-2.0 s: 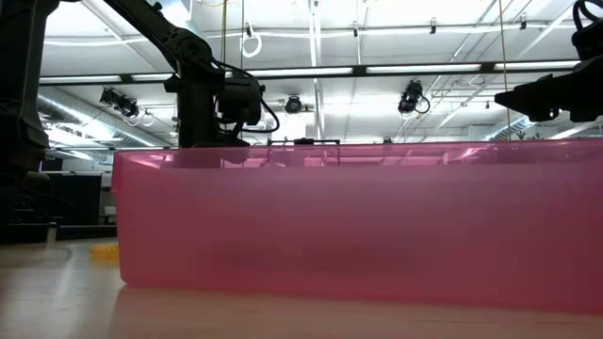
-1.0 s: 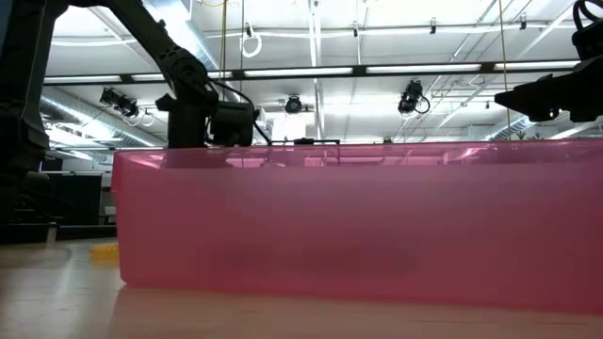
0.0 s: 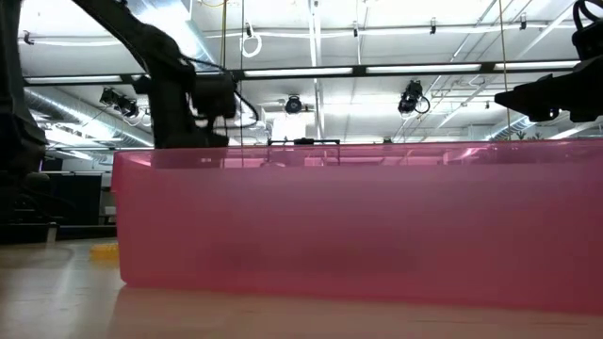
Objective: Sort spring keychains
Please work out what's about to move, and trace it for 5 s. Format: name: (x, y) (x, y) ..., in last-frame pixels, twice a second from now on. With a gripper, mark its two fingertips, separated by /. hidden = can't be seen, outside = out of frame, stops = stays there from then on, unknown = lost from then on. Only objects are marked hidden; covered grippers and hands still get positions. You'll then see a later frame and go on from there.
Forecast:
black spring keychain: hidden (204, 111) (226, 131) (254, 262) (255, 270) stops
yellow spring keychain: (111, 252) (111, 252) (111, 252) (111, 252) (113, 253) (118, 256) (173, 195) (227, 134) (260, 97) hidden hidden
robot's left gripper: (183, 214)/(183, 214) (213, 105)/(213, 105) (236, 44)/(225, 29) (206, 125)/(180, 90) (138, 197)/(107, 183) (127, 269)/(93, 274) (138, 265)/(136, 265) (161, 200)/(161, 200) (289, 78)/(290, 77) (299, 98)/(309, 84) (293, 106)/(299, 88)

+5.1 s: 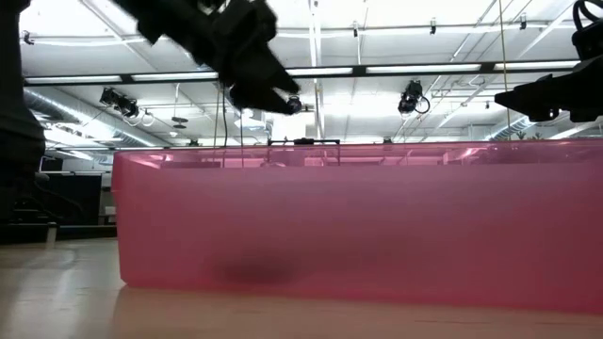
robot's left gripper: (294, 108)/(298, 88) (227, 95)/(222, 71) (183, 71)/(167, 42) (181, 81)/(150, 56) (180, 102)/(149, 80) stops

